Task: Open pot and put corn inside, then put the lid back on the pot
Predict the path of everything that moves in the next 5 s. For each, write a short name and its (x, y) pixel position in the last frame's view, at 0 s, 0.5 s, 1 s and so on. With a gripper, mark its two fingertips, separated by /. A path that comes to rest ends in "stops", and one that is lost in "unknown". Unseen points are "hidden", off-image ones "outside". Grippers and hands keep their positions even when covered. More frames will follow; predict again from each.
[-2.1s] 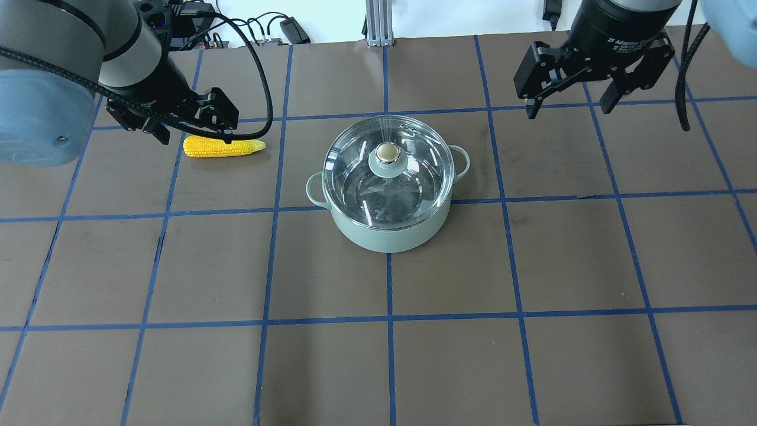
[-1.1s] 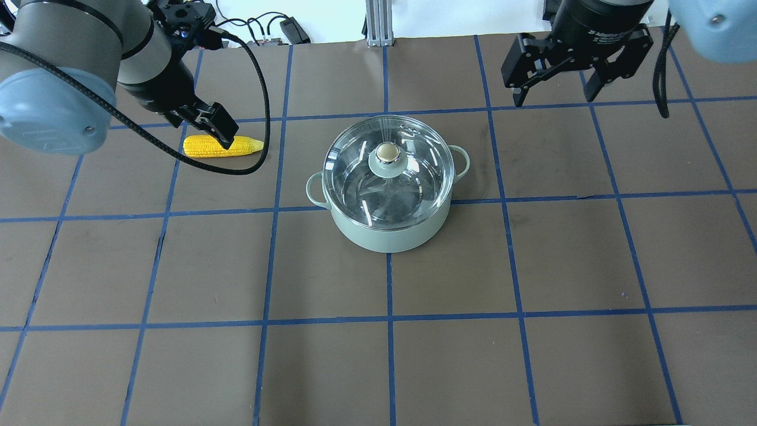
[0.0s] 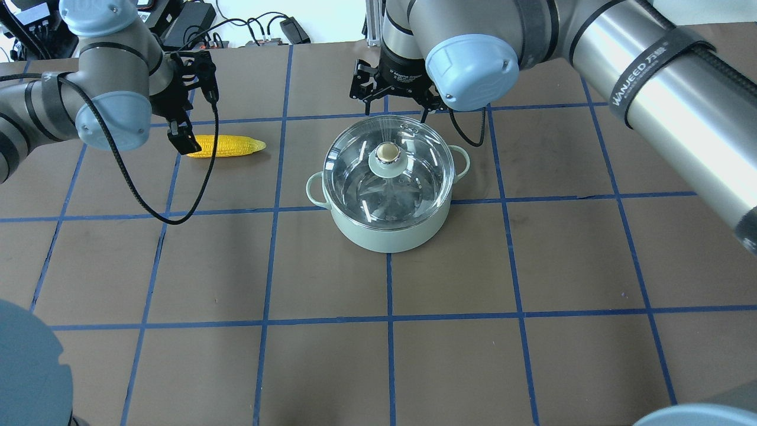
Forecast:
yellow corn cob: (224, 147) (224, 147) (224, 147) (224, 147) (224, 147) (223, 150) (222, 158) (220, 146) (221, 112) (290, 93) (361, 117)
glass pot lid: (388, 172) (388, 172) (388, 172) (388, 171) (396, 161) (447, 136) (555, 114) (600, 114) stops
robot's left gripper: (188, 111)/(197, 149) (185, 117)/(187, 154) (193, 128)/(192, 163) (200, 130)/(199, 165) (206, 132)/(204, 167) (211, 136)/(209, 170) (216, 144)/(215, 174) (210, 141)/(209, 158) (210, 103)/(211, 123) (279, 83)/(281, 101) (351, 109)/(352, 128)
robot's right gripper: (372, 111)/(423, 118) (359, 131)/(407, 139) (362, 150)/(409, 157) (377, 157)/(409, 161) (378, 148)/(404, 151) (428, 115)/(457, 117) (543, 92)/(575, 92) (592, 94)/(625, 93) stops

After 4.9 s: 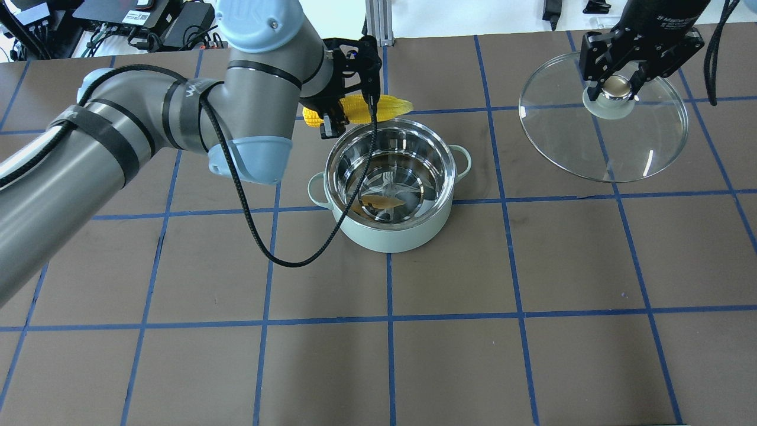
yellow corn cob: (356, 110) (375, 137) (383, 145) (386, 174) (389, 181) (390, 178) stops
glass pot lid: (603, 116) (603, 116) (602, 116) (602, 116) (593, 116) (518, 115) (443, 114) (387, 129) (380, 154) (384, 163) (387, 168)
robot's left gripper: (341, 102)/(343, 121) (362, 130)/(362, 147) (369, 137)/(370, 153) (365, 120)/(370, 163) (347, 114)/(354, 158) (263, 75)/(279, 119) (223, 81)/(269, 106) (171, 118)/(228, 120) (164, 143)/(221, 139) stops
robot's right gripper: (594, 96)/(628, 95) (594, 97)/(627, 96) (593, 97)/(626, 96) (593, 97)/(626, 96) (590, 96)/(624, 95) (549, 89)/(582, 91) (443, 92)/(473, 98) (378, 109)/(406, 118) (372, 133)/(398, 141) (375, 144)/(401, 152) (377, 150)/(403, 158)

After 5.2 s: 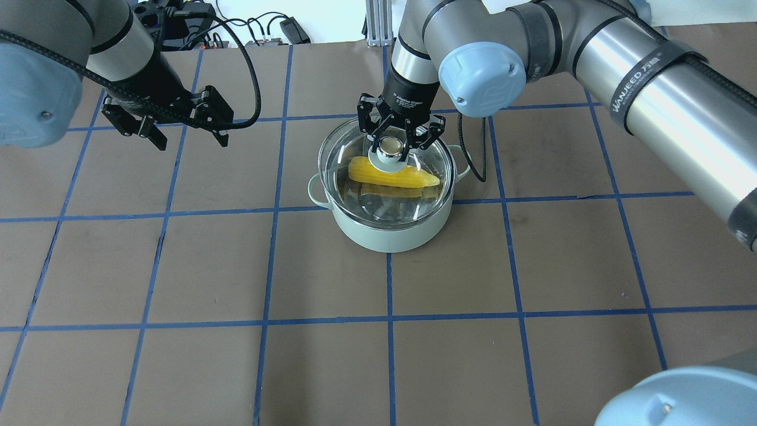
robot's right gripper: (378, 151)/(403, 158) (379, 149)/(404, 157) (379, 151)/(405, 159) (381, 154)/(406, 161) (376, 152)/(414, 163) (377, 135)/(425, 149) (445, 104)/(501, 111) (531, 108)/(600, 103) (536, 115)/(606, 109) (535, 111)/(603, 103) (529, 108)/(596, 100)

